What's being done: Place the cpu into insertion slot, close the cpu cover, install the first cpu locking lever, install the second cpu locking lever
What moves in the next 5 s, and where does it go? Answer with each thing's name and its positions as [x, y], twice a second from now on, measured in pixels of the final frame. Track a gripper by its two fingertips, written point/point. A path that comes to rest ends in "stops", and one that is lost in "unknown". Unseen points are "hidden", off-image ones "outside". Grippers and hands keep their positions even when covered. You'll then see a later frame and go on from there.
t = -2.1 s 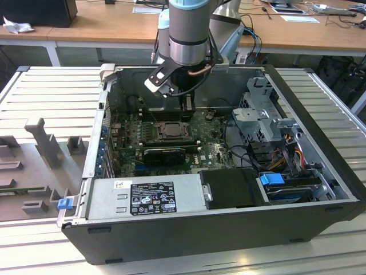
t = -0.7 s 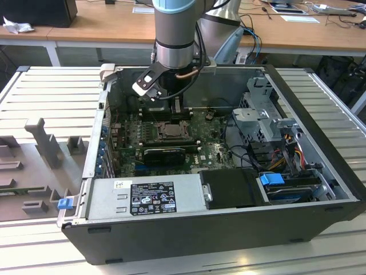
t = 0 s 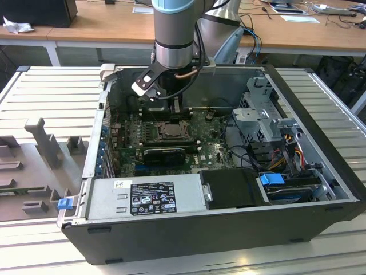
gripper: [174, 124]/[174, 124] [174, 123]/[174, 122] [174, 120]/[174, 119] [175, 119]/[175, 119] [175, 119]/[175, 119] [175, 118]/[175, 118] [175, 117]/[175, 117] [175, 116]/[175, 115] [175, 113]/[175, 113] stops

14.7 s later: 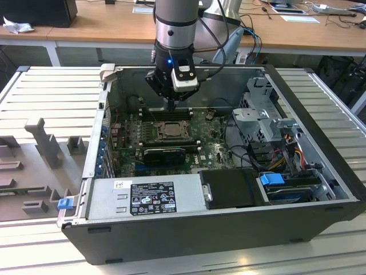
gripper: [172, 110]/[171, 110] [171, 110]/[171, 110] [171, 110]/[171, 110] [171, 110]/[170, 110] [171, 110]/[170, 110] [168, 110]/[167, 110] [160, 111]/[160, 111] [153, 112]/[153, 112] [148, 113]/[148, 113] [144, 114]/[144, 114] [143, 113]/[142, 113]

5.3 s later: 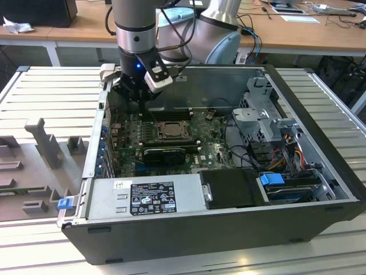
metal cpu locking lever: [153, 116] [154, 116] [156, 115] [161, 116] [166, 116] [169, 116] stops
gripper: [142, 111]/[142, 112] [143, 109]/[142, 109] [150, 109]/[150, 109] [153, 109]/[152, 109] [157, 110]/[157, 110] [160, 110]/[160, 110] [161, 110]/[160, 110] [161, 112]/[161, 112] stops

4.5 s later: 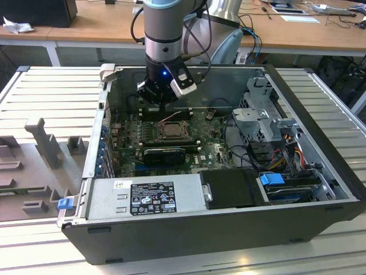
gripper: [162, 113]/[162, 113] [162, 113]/[162, 113] [163, 113]/[163, 113] [166, 114]/[166, 114] [168, 113]/[168, 113] [171, 113]/[170, 113] [174, 113]/[174, 113] [175, 114]/[175, 114] [175, 115]/[175, 115] [177, 116]/[176, 116] [177, 118]/[177, 118]

